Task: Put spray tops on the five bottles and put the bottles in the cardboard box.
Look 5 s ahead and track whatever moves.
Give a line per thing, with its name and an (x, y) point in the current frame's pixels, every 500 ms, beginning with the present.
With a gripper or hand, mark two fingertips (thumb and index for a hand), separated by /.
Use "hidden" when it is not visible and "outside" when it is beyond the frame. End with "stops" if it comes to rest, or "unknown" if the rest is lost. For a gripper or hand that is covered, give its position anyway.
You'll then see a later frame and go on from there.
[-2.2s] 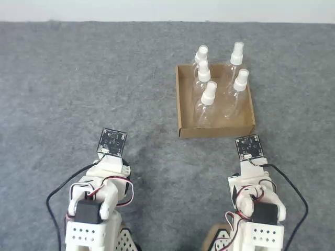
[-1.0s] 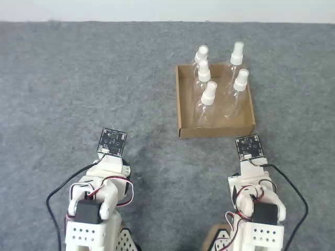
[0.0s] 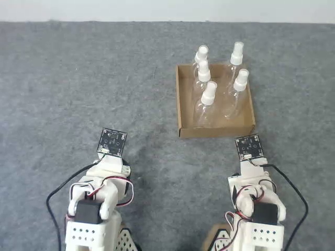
cardboard box: (215, 101) (215, 101) (215, 101) (215, 101) (215, 101) (214, 103) (214, 104) (210, 105) stops
clear plastic bottle: (200, 93) (200, 93) (200, 93) hidden hidden hidden hidden hidden hidden hidden (192, 193)
clear plastic bottle: (204, 115) (204, 115) (204, 115) (204, 115) hidden hidden (215, 167) hidden hidden (220, 178) hidden
clear plastic bottle: (231, 77) (231, 77) (231, 77) hidden hidden (219, 70) (275, 89) (270, 121) (264, 128) (262, 127) (258, 124)
clear plastic bottle: (234, 102) (234, 102) (234, 102) hidden (228, 98) (233, 99) (298, 116) (291, 138) (286, 143) stops
white spray top: (201, 57) (201, 57) (201, 57) (201, 57) (205, 56) (175, 46) hidden hidden hidden (153, 131) (155, 128)
white spray top: (204, 74) (204, 74) (204, 74) hidden hidden hidden hidden hidden hidden (149, 126) (154, 128)
white spray top: (208, 96) (208, 96) (208, 96) hidden hidden hidden hidden hidden hidden (162, 135) (165, 133)
white spray top: (237, 56) (237, 56) (237, 56) (237, 56) (232, 58) (245, 51) (310, 73) (296, 89) (260, 90) (238, 85) (229, 78)
white spray top: (240, 83) (240, 83) (240, 83) hidden (237, 74) (252, 63) (315, 75) (301, 90) (268, 87) (247, 79) (238, 74)
hand on the left: outside outside outside (265, 76)/(194, 44) (224, 60)/(215, 49) (193, 47)/(183, 32) (169, 95)/(158, 81) (185, 80)/(177, 71) (172, 96)/(160, 100) (161, 116)/(147, 126) (164, 110)/(145, 107)
hand on the right: outside outside outside (267, 73)/(263, 15) (234, 87)/(229, 64) (241, 74)/(237, 62) (307, 89)/(300, 75) (288, 99)/(283, 93) (253, 100)/(245, 89) (229, 90)/(221, 77) (221, 67)/(211, 66)

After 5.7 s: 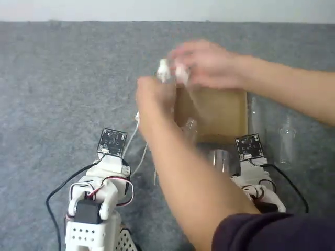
cardboard box: (209, 106) (209, 106) (215, 99) (218, 97) stops
clear plastic bottle: (184, 139) (184, 139) (191, 144) hidden (193, 150) stops
clear plastic bottle: (256, 120) (256, 120) (259, 122) (261, 123) (261, 126) stops
clear plastic bottle: (287, 143) (287, 143) (287, 143) (287, 144) (287, 150) (287, 155) stops
white spray top: (148, 128) (149, 128) (159, 131) (159, 136) stops
white spray top: (139, 120) (140, 123) (151, 123) stops
white spray top: (163, 132) (164, 132) (169, 133) stops
white spray top: (164, 74) (125, 92) (142, 136) (147, 145) stops
white spray top: (183, 77) hidden (169, 147) (166, 148) stops
hand on the left: (173, 92)/(160, 84) (140, 102)/(123, 100) (158, 136)/(137, 140) (175, 125)/(154, 135) outside outside outside outside outside outside outside
hand on the right: (177, 63)/(170, 55) (201, 73)/(189, 48) (232, 68)/(215, 61) (255, 84)/(247, 77) (293, 108)/(291, 93) outside outside outside outside outside outside

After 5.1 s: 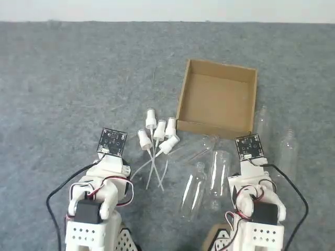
left gripper: (113, 178)/(118, 179) (113, 178)/(118, 179) (113, 178)/(118, 179) (113, 178)/(118, 179) (113, 178)/(118, 179) (113, 178)/(118, 179) (113, 178)/(118, 179) (113, 177)/(118, 178) (110, 176)/(116, 177) (98, 159)/(103, 161) (107, 138)/(112, 140)
right gripper: (242, 184)/(247, 183) (242, 184)/(247, 183) (242, 184)/(247, 183) (242, 184)/(247, 183) (246, 180)/(251, 180) (259, 169)/(264, 169) (280, 152)/(285, 153) (289, 143)/(296, 145) (285, 144)/(297, 146) (289, 149)/(307, 152) (290, 150)/(309, 153)

